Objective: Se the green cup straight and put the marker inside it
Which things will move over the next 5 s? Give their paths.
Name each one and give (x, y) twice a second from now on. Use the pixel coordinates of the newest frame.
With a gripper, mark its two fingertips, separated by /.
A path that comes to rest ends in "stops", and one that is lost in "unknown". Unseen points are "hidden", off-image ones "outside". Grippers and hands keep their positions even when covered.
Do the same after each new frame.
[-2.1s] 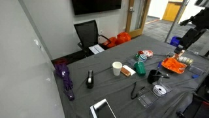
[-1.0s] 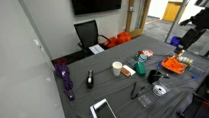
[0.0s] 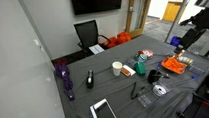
gripper: (183, 48)/(176, 52) (183, 48)/(176, 52) (183, 48)/(176, 51) (176, 45)/(165, 46) (167, 46)/(154, 45) (160, 47)/(147, 45) (160, 46)/(147, 45) (157, 50)/(146, 48) (152, 53)/(143, 51) (150, 56)/(143, 54) (149, 59)/(143, 57)

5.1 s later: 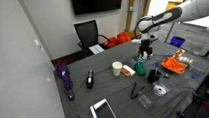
green plastic cup: (140, 69) (140, 69) (140, 69) (140, 69) (140, 68) (139, 67) (139, 62) (145, 58) (150, 62) stops
gripper: (149, 59)/(143, 57) (147, 60)/(142, 58) (146, 64)/(142, 62) (143, 68)/(141, 66) (141, 66)/(141, 66) (141, 65)/(141, 64) (141, 60)/(141, 60) (148, 55)/(148, 55) (155, 60)/(154, 60) (158, 63)/(158, 63) (156, 64)/(155, 64)

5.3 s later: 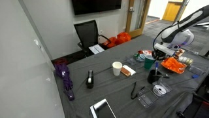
gripper: (154, 62)/(154, 62) (154, 62)/(154, 62) (154, 62)/(154, 62) (153, 64)/(152, 63) (156, 65)/(150, 62) (157, 64)/(149, 59) (157, 62)/(149, 56) (168, 58)/(157, 54) (173, 52)/(160, 49) (173, 52)/(160, 49) (174, 53)/(161, 51)

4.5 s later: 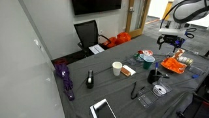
gripper: (173, 52)/(160, 49) (174, 52)/(161, 51) (175, 54)/(162, 54) (172, 57)/(161, 59) (170, 60)/(159, 61) (167, 62)/(157, 63) (164, 65)/(154, 65) (162, 65)/(152, 66) (160, 67)/(153, 67) (157, 67)/(155, 67) (158, 67)/(156, 67)

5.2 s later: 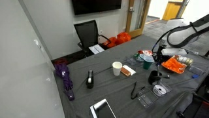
green plastic cup: (148, 62) (148, 62) (148, 62) (148, 62) (148, 62) (149, 62) (150, 63) (150, 63) (149, 63) (147, 64) (146, 66)
blue-capped marker: (158, 69) (159, 65) (159, 56) (159, 49) (156, 50) (153, 55) (151, 60) (151, 61) (150, 61) (145, 64) (140, 68)
gripper: (159, 65)/(157, 65) (159, 59)/(157, 59) (160, 51)/(158, 51) (161, 44)/(159, 44) (159, 45)/(156, 44) (154, 50)/(152, 49) (153, 56)/(151, 55) (153, 57)/(151, 57) (154, 57)/(149, 57) (157, 56)/(147, 56) (157, 56)/(147, 56)

